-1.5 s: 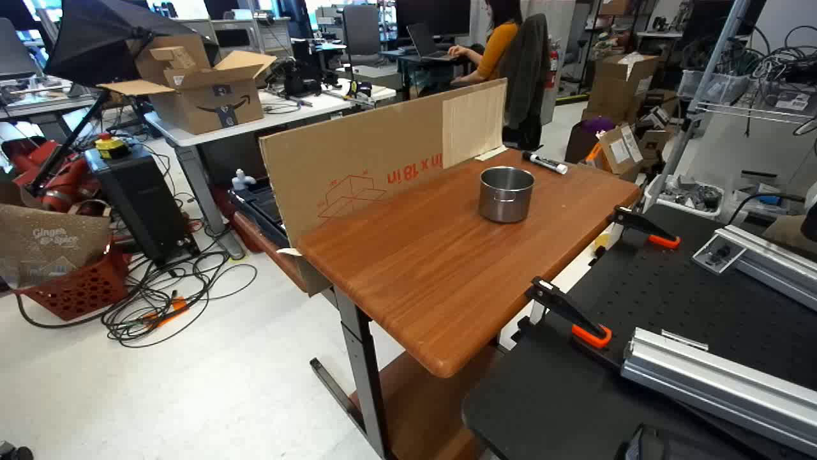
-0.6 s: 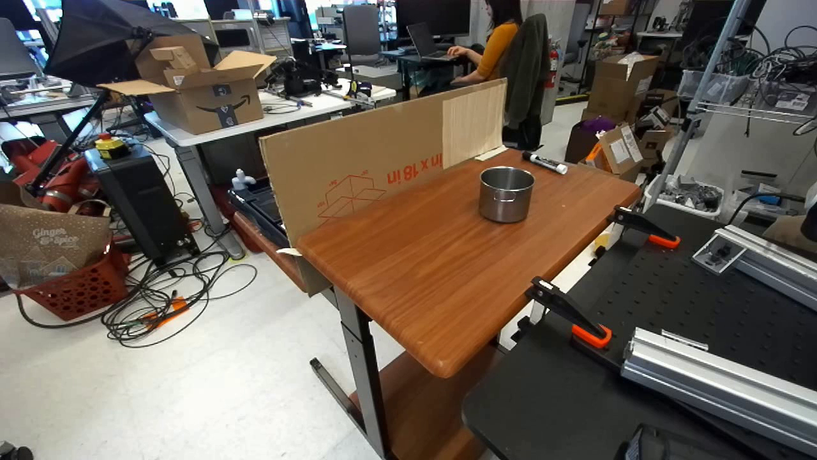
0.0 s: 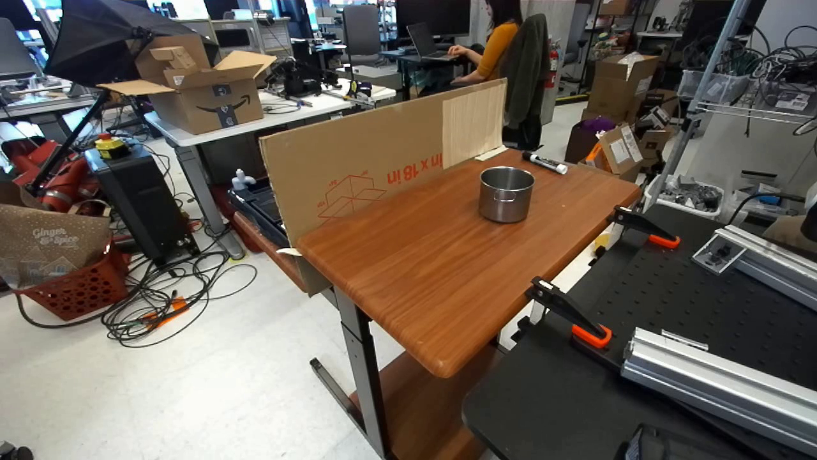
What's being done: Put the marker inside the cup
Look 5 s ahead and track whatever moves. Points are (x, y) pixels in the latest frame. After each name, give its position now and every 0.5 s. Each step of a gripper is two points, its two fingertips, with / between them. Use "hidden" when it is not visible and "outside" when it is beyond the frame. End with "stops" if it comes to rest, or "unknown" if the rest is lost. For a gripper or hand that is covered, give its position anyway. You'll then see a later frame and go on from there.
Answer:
gripper: outside outside outside outside outside outside (562, 17)/(514, 19) (559, 63)/(519, 69) (547, 96)/(514, 104) (543, 127)/(513, 136) (547, 139)/(518, 148)

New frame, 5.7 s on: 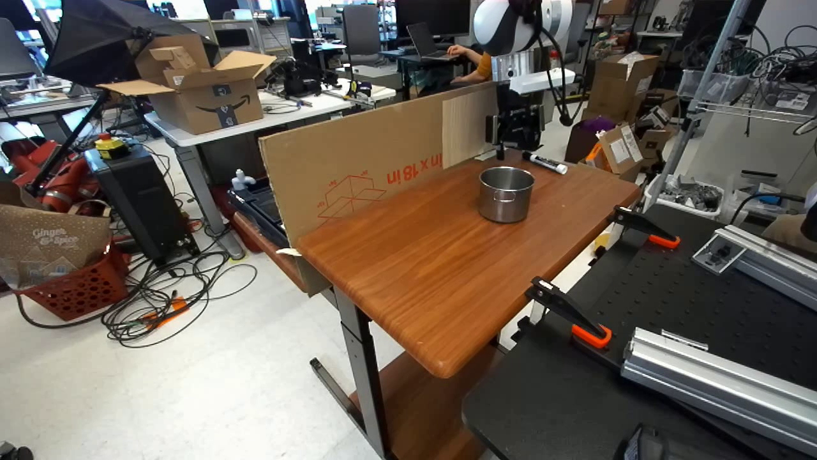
black and white marker: (545, 162) (541, 164) (537, 165) (529, 159) (509, 139) (498, 130) (494, 129) (491, 128) (488, 128) (492, 132) (498, 136)
gripper: (530, 151)/(503, 160) (521, 156)/(509, 161) (518, 155)/(514, 156) (514, 147)/(511, 148) (498, 116)/(495, 117) (490, 105)/(486, 105) (479, 104)/(475, 105) (477, 99)/(473, 100) (482, 93)/(479, 94) (486, 93)/(483, 94) (491, 97)/(487, 98)

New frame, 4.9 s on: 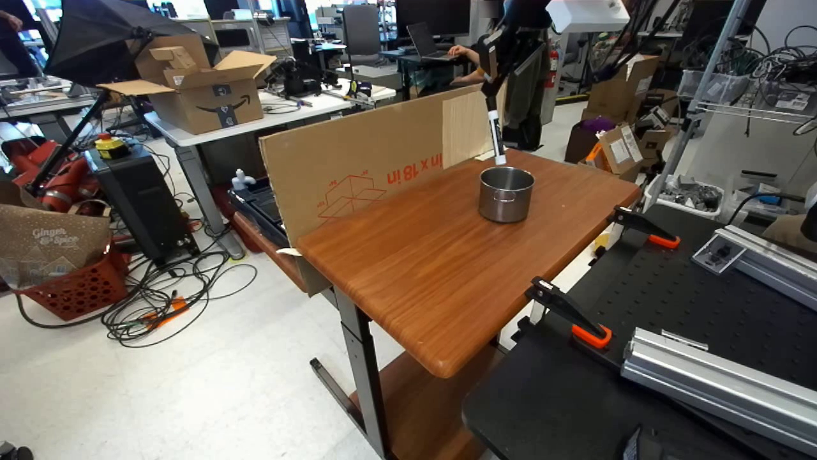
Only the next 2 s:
black and white marker: (495, 132) (505, 147) (508, 156) (499, 170) (504, 176)
gripper: (489, 93)/(486, 94) (495, 109)/(492, 110) (502, 116)/(499, 117) (500, 121)/(486, 128) (508, 113)/(478, 128)

